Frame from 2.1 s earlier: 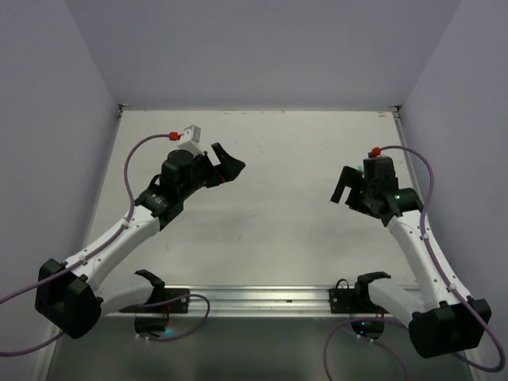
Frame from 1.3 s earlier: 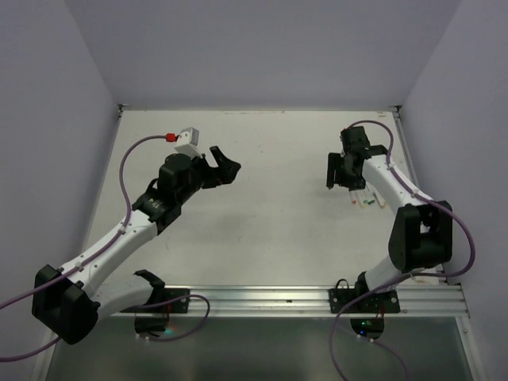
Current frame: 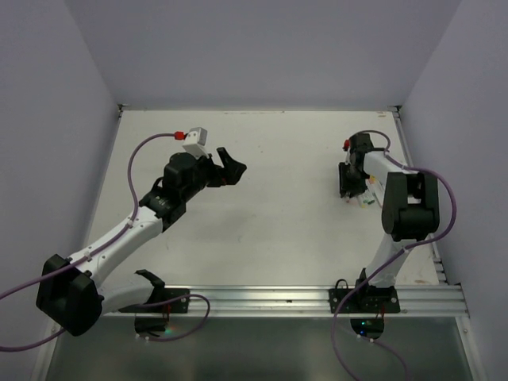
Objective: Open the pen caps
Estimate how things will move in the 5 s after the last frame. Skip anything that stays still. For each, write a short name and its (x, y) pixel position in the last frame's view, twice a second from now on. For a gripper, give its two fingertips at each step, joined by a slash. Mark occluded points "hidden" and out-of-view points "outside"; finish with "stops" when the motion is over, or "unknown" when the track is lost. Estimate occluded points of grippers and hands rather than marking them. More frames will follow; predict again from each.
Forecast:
white pen with orange end: (347, 187) (319, 187) (284, 193) (268, 200) (261, 199) (259, 197) (259, 196) (259, 198) (259, 203) (260, 213) (261, 223)
orange pen cap: hidden hidden (277, 175) (260, 183) (253, 183) (253, 179) (252, 178) (252, 179) (248, 176) (233, 161) (219, 146)
robot's left gripper: (221, 167)/(244, 165) (233, 170)/(253, 171) (243, 177)/(253, 174) (251, 178)/(257, 175) (253, 178)/(257, 177) (255, 178)/(255, 178) (254, 180)/(254, 180) (255, 179)/(255, 179) (253, 181)/(253, 181) (247, 181)/(247, 181) (216, 141)/(216, 141)
robot's right gripper: (343, 196)/(349, 196) (318, 193)/(318, 193) (283, 206)/(283, 206) (267, 209)/(267, 209) (263, 206)/(263, 206) (261, 204)/(261, 204) (251, 205)/(272, 196) (251, 205)/(263, 199) (255, 203)/(256, 203) (251, 205)/(252, 205) (264, 238)/(265, 237)

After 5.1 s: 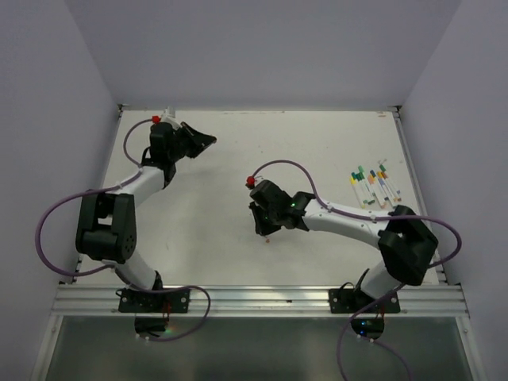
orange pen cap: (215, 142) (195, 153) (185, 157) (183, 156) hidden hidden hidden hidden hidden hidden hidden
white pen with yellow end: (358, 194) (358, 194) (358, 194) (358, 194) (358, 194) (358, 194) (358, 194) (354, 191) (350, 185) (303, 191) (266, 192)
yellow pen cap: (352, 181) (352, 181) (352, 181) hidden hidden hidden hidden hidden hidden hidden (258, 176)
robot's left gripper: (213, 140)/(214, 139) (195, 165)/(195, 165) (180, 158)/(184, 155) (169, 160)/(187, 148) (210, 158)/(225, 149) (224, 159)/(238, 153) (225, 158)/(239, 152) (226, 158)/(239, 152) (226, 158)/(239, 153) (240, 167)/(248, 164) (249, 170)/(256, 167)
robot's right gripper: (258, 231)/(259, 230) (255, 231)/(256, 231) (248, 233)/(261, 227) (299, 174)/(326, 171) (342, 184)/(363, 183) (342, 195)/(355, 194) (346, 196)/(359, 195) (347, 193)/(357, 192) (349, 190)/(349, 190) (294, 189)/(294, 189) (264, 193)/(264, 193)

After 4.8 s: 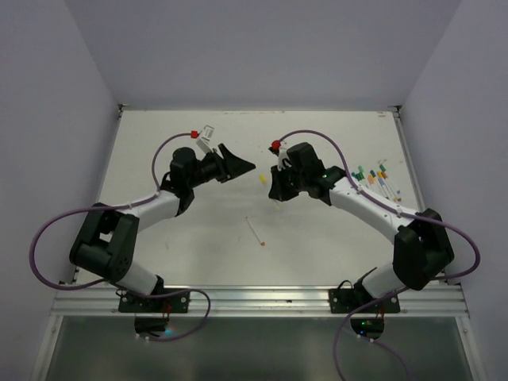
white pen with yellow end: (271, 195) (260, 188) (259, 189) (260, 190) (261, 188) (266, 209) (268, 224) (266, 224) (268, 228) stops
yellow pen cap: (262, 179) (252, 172) hidden hidden hidden (215, 131) (211, 142) (203, 157) (199, 148) (197, 148) (205, 147)
robot's left gripper: (247, 168)/(254, 165) (252, 172)/(259, 169) (256, 170)/(256, 170) (258, 170)/(258, 170) (258, 170)/(258, 170) (234, 138)/(235, 138) (211, 134)/(211, 133) (202, 157)/(203, 157) (197, 150)/(198, 149) (191, 150)/(202, 145) (190, 148)/(207, 138)
robot's right gripper: (271, 194)/(271, 194) (260, 188)/(260, 188) (258, 189)/(258, 189) (248, 198)/(269, 187) (257, 193)/(259, 192) (257, 218)/(258, 217) (263, 227)/(264, 226) (264, 228)/(265, 227) (266, 230)/(268, 229) (260, 233)/(276, 224) (323, 172)/(349, 171)

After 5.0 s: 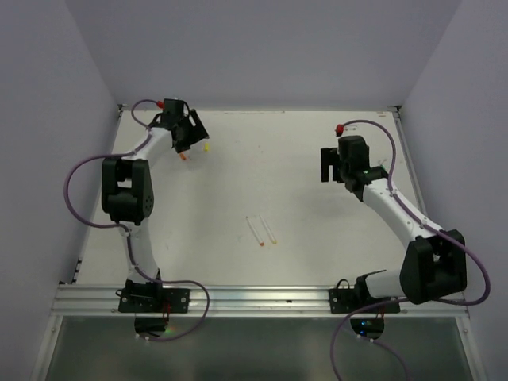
white pen with teal end: hidden (360, 189) (360, 189) (355, 189) (330, 187) (277, 177) (267, 180) (249, 184) (224, 184) (206, 181) (198, 178)
teal pen cap: hidden hidden hidden hidden hidden (267, 160) (263, 164) (250, 169) (228, 170) (215, 168) hidden
robot's left gripper: (191, 147)/(208, 137) (217, 138)/(232, 128) (225, 138)/(240, 129) (225, 136)/(240, 128) (238, 138)/(248, 132) (253, 154)/(259, 149) (256, 155)/(263, 151) (257, 156)/(264, 152) (204, 140)/(217, 132) (158, 146)/(175, 132) (143, 161)/(158, 145)
robot's right gripper: (327, 172)/(352, 171) (348, 182)/(363, 181) (346, 183)/(359, 182) (351, 189)/(361, 189) (336, 187)/(336, 187) (277, 175)/(277, 175) (268, 176)/(268, 176) (266, 175)/(266, 175) (243, 189)/(258, 187) (200, 176)/(223, 172) (189, 184)/(209, 181)

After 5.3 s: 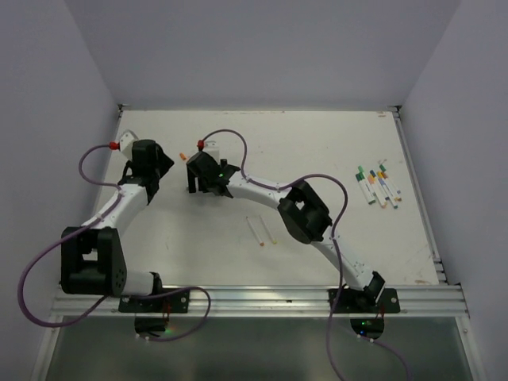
white pen with teal end: (193, 177) hidden hidden hidden (206, 175) hidden (227, 183) (228, 183) (228, 183) (230, 181) (237, 175)
teal pen cap: hidden hidden hidden hidden (194, 167) (201, 166) (213, 169) (218, 169) hidden (223, 165) (229, 161)
robot's left gripper: (156, 169)/(166, 159) (183, 183)/(183, 183) (214, 182)/(214, 182) (175, 166)/(175, 166) (164, 165)/(165, 163) (154, 169)/(163, 157) (197, 163)/(202, 157) (219, 164)/(223, 161) (222, 163)/(222, 163) (225, 160)/(225, 160) (229, 157)/(229, 156)
robot's right gripper: (195, 185)/(216, 183) (220, 178)/(241, 178) (217, 176)/(241, 175) (212, 164)/(228, 158) (207, 182)/(217, 175) (217, 179)/(217, 179) (237, 194)/(237, 194) (234, 190)/(234, 190) (234, 189)/(234, 189) (226, 188)/(236, 181) (234, 184)/(235, 183)

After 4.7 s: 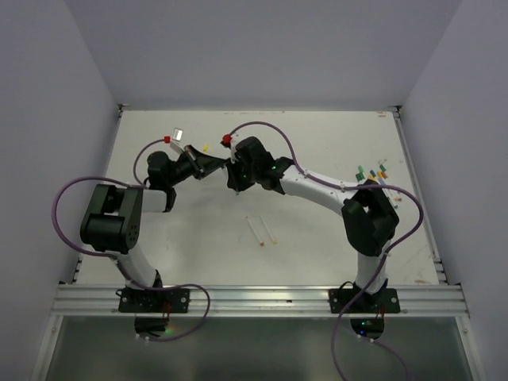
white pen with teal end: (231, 180) (243, 185) (263, 216) (285, 217) (281, 227) (275, 233) stops
teal pen cap: (223, 165) (221, 149) (196, 134) (202, 152) (214, 151) (219, 151) (226, 149) (233, 148) (239, 146) hidden hidden
white pen with dark green cap: (364, 189) (364, 189) (364, 189) (364, 189) (364, 189) hidden hidden hidden (352, 187) (312, 172) (291, 179)
robot's left gripper: (224, 160)/(225, 160) (225, 140)/(225, 140) (195, 116)/(196, 116) (202, 152)/(202, 152) (219, 147)/(220, 147) (217, 150)/(224, 147) (217, 153)/(230, 148) (219, 137)/(233, 132) (226, 143)/(237, 138) (249, 156)/(255, 150) (270, 155)/(275, 153)
robot's right gripper: (230, 184)/(231, 184) (245, 194)/(246, 193) (272, 213)/(274, 213) (285, 222)/(286, 222) (268, 235)/(284, 229) (322, 188)/(347, 187) (355, 190)/(371, 190) (356, 192)/(366, 192) (356, 192)/(359, 191) (313, 176)/(315, 175) (292, 184)/(293, 183)

